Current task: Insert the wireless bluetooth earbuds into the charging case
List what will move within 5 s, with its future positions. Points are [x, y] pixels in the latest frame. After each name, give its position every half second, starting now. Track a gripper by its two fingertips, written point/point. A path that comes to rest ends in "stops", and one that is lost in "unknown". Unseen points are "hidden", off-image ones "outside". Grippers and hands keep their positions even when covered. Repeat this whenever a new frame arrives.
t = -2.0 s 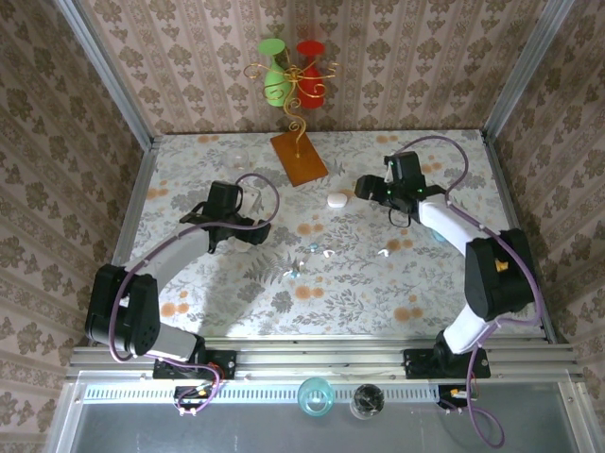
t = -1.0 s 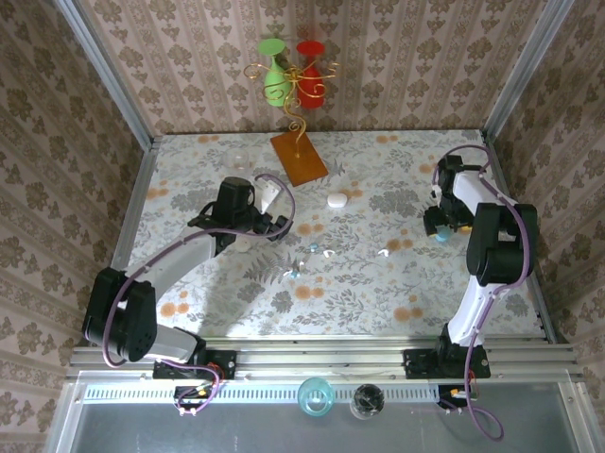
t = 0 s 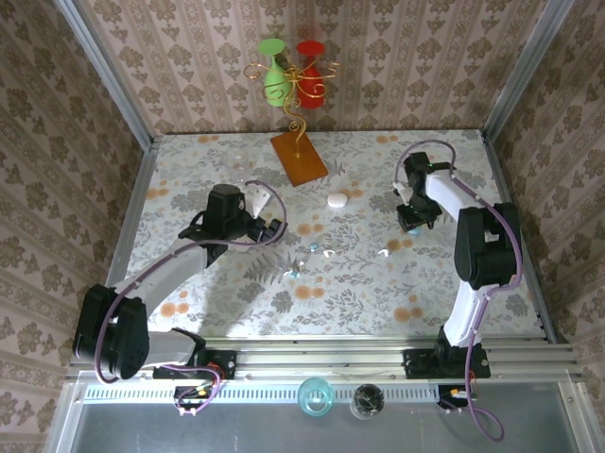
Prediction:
blue charging case: [413, 226] hidden hidden [330, 280] [329, 280] [328, 280] [327, 270] [324, 261] [321, 259] stops
robot's left gripper: [256, 202]/[282, 221] [232, 203]/[262, 213] [226, 208]/[256, 214] [228, 207]/[258, 214] [229, 207]/[259, 214] [230, 207]/[259, 214] [251, 214]/[276, 233] [294, 237]/[302, 266] [315, 248]/[318, 273] [322, 251]/[323, 270] [321, 251]/[322, 270]
robot's right gripper: [408, 228]/[419, 223] [352, 253]/[357, 243] [335, 282]/[337, 269] [341, 292]/[344, 272] [339, 290]/[341, 272] [335, 288]/[336, 276] [334, 278]/[336, 267] [330, 268]/[332, 256] [326, 269]/[326, 257] stops

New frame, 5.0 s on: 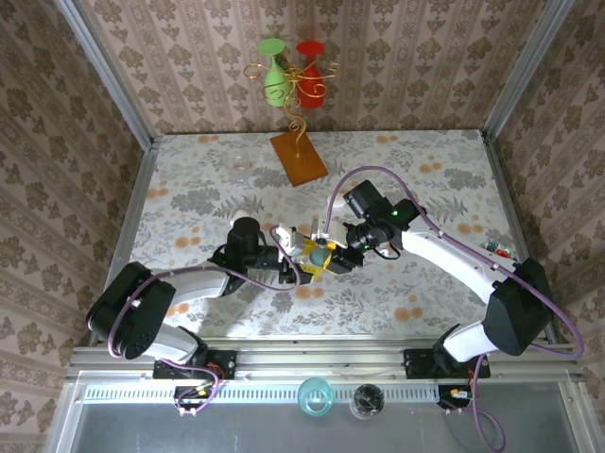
blue charging case: [320, 257] [320, 256] [322, 253] [320, 250] [317, 246] [318, 244] [299, 230] [268, 210] [261, 208] [255, 207] [246, 203]
robot's left gripper: [321, 251]/[322, 270] [321, 254]/[321, 267] [319, 252]/[320, 263] [316, 249]/[317, 259] [313, 246]/[314, 257] [314, 247]/[315, 258] [296, 233]/[300, 243] [267, 213]/[274, 222] [255, 211]/[263, 219] [255, 212]/[263, 219] [250, 210]/[258, 217]
robot's right gripper: [325, 266]/[326, 254] [326, 266]/[327, 254] [328, 269]/[329, 248] [326, 258]/[331, 235] [327, 248]/[334, 226] [327, 241]/[335, 217] [346, 210]/[364, 196] [327, 226]/[345, 225] [304, 242]/[317, 243] stops

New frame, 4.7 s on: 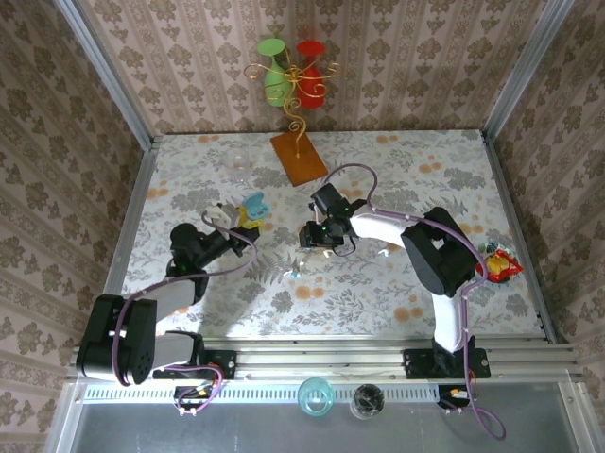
blue charging case: [254, 207] [240, 200] [222, 195] [218, 193] [218, 193] [218, 193] [242, 197] [272, 201] [293, 204] [303, 207] [307, 210]
robot's left gripper: [254, 211]/[261, 219] [241, 208]/[249, 214] [219, 200]/[229, 205] [218, 201]/[227, 205] [218, 201]/[227, 205] [219, 200]/[228, 205] [229, 202]/[238, 208] [273, 205]/[279, 213] [293, 208]/[299, 216] [304, 212]/[309, 221] [308, 211]/[313, 221]
robot's right gripper: [304, 242]/[316, 243] [305, 248]/[318, 243] [301, 245]/[309, 238] [305, 247]/[311, 239] [304, 248]/[309, 241] [307, 247]/[310, 242] [315, 242]/[320, 238] [330, 226]/[335, 227] [317, 214]/[320, 215] [310, 206]/[312, 208] [304, 208]/[306, 209]

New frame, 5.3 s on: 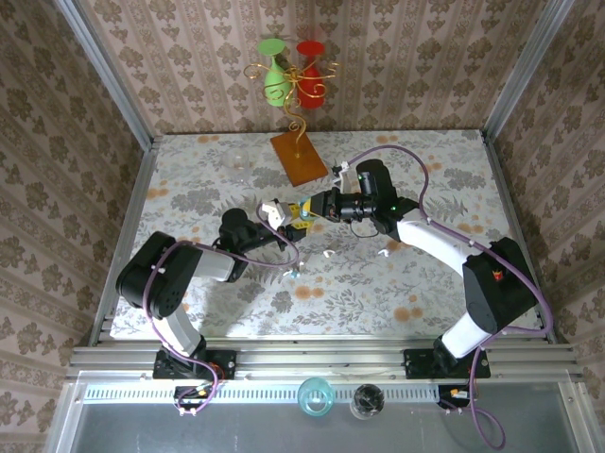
blue charging case: [307, 210] [307, 209] [307, 207] [297, 203] [281, 196] [266, 190] stops
blue earbud: [303, 214] [305, 214] [305, 212] [296, 208] [282, 202] [267, 197] stops
blue earbud: [295, 275] [295, 275] [295, 275] [295, 275] [295, 275] [295, 275] [296, 280] [297, 286] [301, 289] [304, 291] [306, 293]
robot's left gripper: [307, 211]/[312, 220] [307, 210]/[312, 220] [308, 212]/[313, 221] [286, 200]/[292, 209] [262, 192]/[270, 200] stops
robot's right gripper: [306, 206]/[308, 207] [306, 208]/[308, 209] [306, 209]/[312, 211] [316, 213]/[326, 213] [297, 261]/[308, 260] [283, 264]/[295, 263] [284, 272]/[296, 271] [284, 280]/[296, 279] [287, 283]/[300, 281] [294, 284]/[307, 281] [293, 288]/[306, 284]

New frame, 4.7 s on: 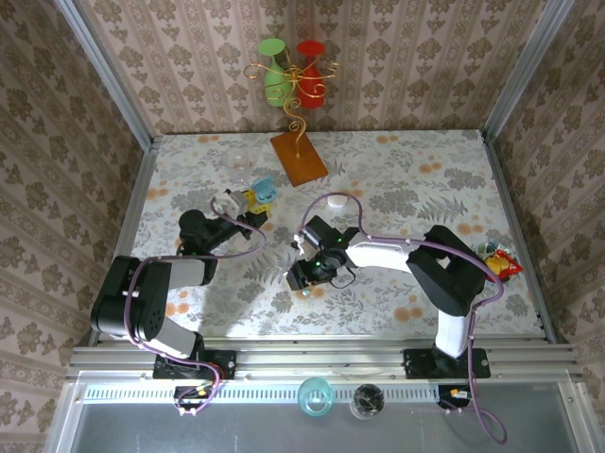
blue charging case: [264, 190] [264, 190] [252, 185] [237, 180] [234, 181] [234, 181] [234, 181] [256, 192] [284, 205] [303, 214] [316, 219]
blue earbud: [265, 196] [265, 196] [253, 192] [238, 186] [236, 188] [236, 188] [236, 188] [257, 198] [282, 211] [300, 219] [312, 224]
robot's left gripper: [263, 194]/[270, 202] [263, 194]/[270, 202] [254, 191]/[261, 198] [235, 185]/[244, 191] [234, 186]/[242, 193] [233, 187]/[241, 193] [233, 187]/[242, 193] [240, 189]/[248, 195] [282, 208]/[288, 217] [304, 220]/[308, 230] [313, 223]/[317, 233]
robot's right gripper: [292, 286]/[306, 282] [295, 290]/[307, 286] [299, 285]/[314, 278] [294, 292]/[305, 281] [300, 293]/[307, 286] [303, 295]/[309, 289] [306, 292]/[309, 288] [321, 280]/[326, 277] [341, 257]/[347, 256] [352, 250]/[357, 250] [349, 238]/[353, 239]

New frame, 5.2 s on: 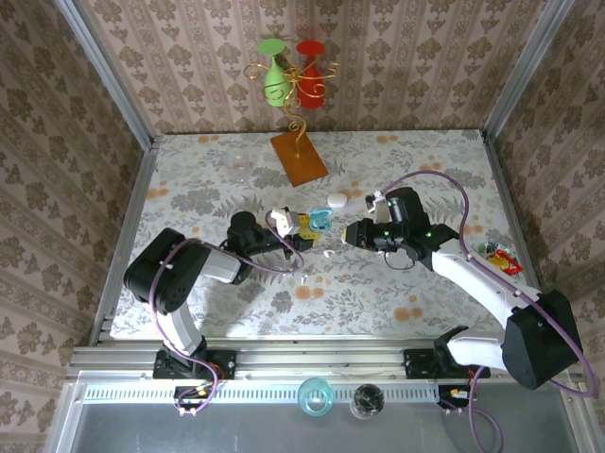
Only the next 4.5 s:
blue charging case: [320, 220] [325, 225] [325, 225] [325, 224] [324, 224] [322, 225] [320, 220] [319, 213] [326, 210] [340, 211]
robot's left gripper: [317, 223]/[321, 233] [323, 226]/[325, 236] [324, 228]/[326, 237] [324, 228]/[326, 237] [321, 227]/[324, 236] [319, 227]/[322, 236] [318, 222]/[322, 231] [319, 212]/[323, 221] [319, 209]/[323, 218] [302, 202]/[317, 227]
robot's right gripper: [344, 235]/[348, 236] [335, 222]/[338, 223] [335, 223]/[338, 224] [331, 223]/[339, 225] [334, 209]/[347, 210] [317, 215]/[329, 214] [327, 214]/[341, 219] [317, 211]/[322, 221] [320, 208]/[321, 213] [336, 209]/[338, 214]

